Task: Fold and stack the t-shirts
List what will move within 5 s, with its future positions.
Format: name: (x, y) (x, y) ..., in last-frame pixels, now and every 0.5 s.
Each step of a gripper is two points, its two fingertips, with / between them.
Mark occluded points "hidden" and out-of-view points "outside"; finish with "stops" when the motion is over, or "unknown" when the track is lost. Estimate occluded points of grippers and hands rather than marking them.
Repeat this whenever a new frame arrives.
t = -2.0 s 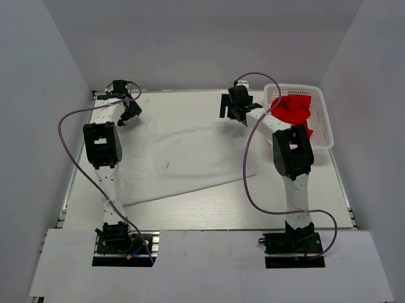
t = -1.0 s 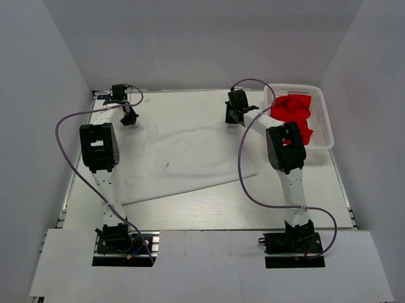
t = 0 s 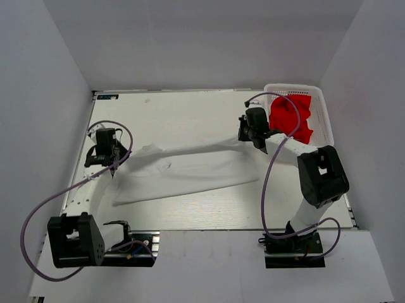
white t-shirt: (184, 170) (185, 172) (185, 173) (185, 173) (185, 173) (188, 174) (190, 174) (189, 173) (188, 163) (178, 154) (182, 151)
robot's left gripper: (126, 154)/(126, 154) (128, 174)/(128, 174) (119, 185)/(131, 167) (141, 164)/(153, 150) (157, 163)/(171, 151) (168, 165)/(185, 157) (150, 166)/(168, 157) (134, 182)/(149, 170) (138, 147)/(152, 136) (157, 104)/(171, 96) (170, 99)/(184, 93)
robot's right gripper: (240, 133)/(240, 133) (242, 141)/(242, 141) (241, 150)/(259, 152) (222, 152)/(240, 151) (222, 154)/(239, 153) (226, 154)/(244, 153) (227, 153)/(245, 152) (223, 152)/(240, 151) (223, 169)/(240, 167) (189, 213)/(198, 198) (191, 210)/(201, 194)

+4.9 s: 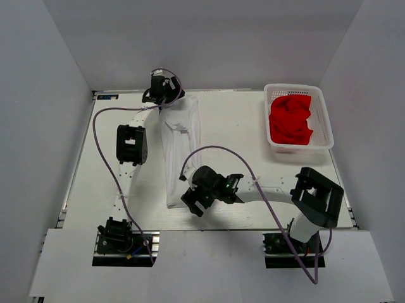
white t-shirt: (182, 151) (181, 151) (181, 151) (181, 151) (184, 155) (185, 155) (184, 142) (184, 137) (183, 135) stops
robot's left gripper: (170, 98)/(184, 93) (158, 85)/(175, 81) (155, 183)/(171, 174) (165, 210)/(176, 203) (171, 212)/(171, 212) (170, 214)/(170, 214) (172, 169)/(172, 169) (169, 140)/(169, 140) (167, 134)/(167, 134) (154, 135)/(170, 127) (157, 166)/(172, 159)
robot's right gripper: (191, 211)/(201, 196) (198, 191)/(213, 180) (207, 202)/(219, 195) (207, 203)/(215, 199) (214, 203)/(214, 203) (214, 206)/(214, 206) (208, 166)/(208, 166) (205, 138)/(205, 138) (203, 132)/(203, 132) (196, 133)/(212, 129) (204, 154)/(219, 151)

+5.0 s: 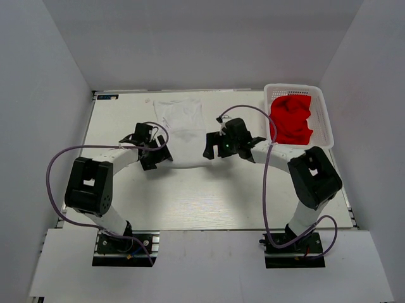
white t-shirt: (183, 134) (182, 134) (183, 135) (180, 139) (183, 152) (189, 156) (195, 156) (196, 149) (192, 141) stops
robot's left gripper: (157, 166)/(172, 159) (163, 165)/(167, 163) (162, 166)/(168, 163) (164, 172)/(164, 172) (165, 182)/(165, 182) (168, 174)/(168, 174) (173, 159)/(173, 159) (172, 141)/(172, 141) (165, 131)/(166, 130) (152, 122)/(165, 111) (171, 121)/(184, 113)
robot's right gripper: (204, 154)/(219, 151) (204, 162)/(213, 161) (208, 165)/(208, 165) (209, 165)/(209, 165) (214, 170)/(214, 170) (218, 163)/(218, 163) (219, 144)/(219, 144) (216, 125)/(216, 125) (207, 116)/(207, 116) (201, 120)/(216, 122) (188, 123)/(200, 123)

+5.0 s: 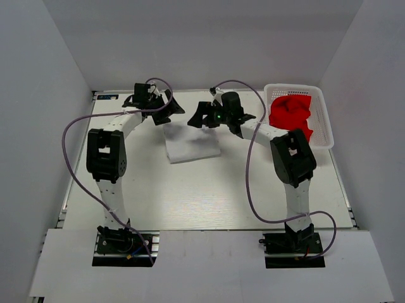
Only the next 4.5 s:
white t-shirt: (191, 141) (192, 140) (193, 139) (193, 138) (178, 132) (151, 123) (123, 115) (114, 113) stops
robot's left gripper: (171, 120)/(183, 112) (170, 128)/(181, 119) (167, 125)/(181, 117) (162, 145)/(170, 140) (168, 136)/(168, 136) (128, 118)/(128, 118) (96, 110)/(96, 110) (86, 104)/(104, 100) (127, 114)/(146, 108) (142, 134)/(159, 128)
robot's right gripper: (189, 123)/(201, 122) (195, 129)/(207, 130) (202, 128)/(214, 126) (214, 135)/(229, 133) (220, 138)/(236, 136) (221, 137)/(237, 134) (219, 126)/(236, 123) (219, 126)/(236, 123) (227, 141)/(245, 140) (234, 159)/(251, 159)

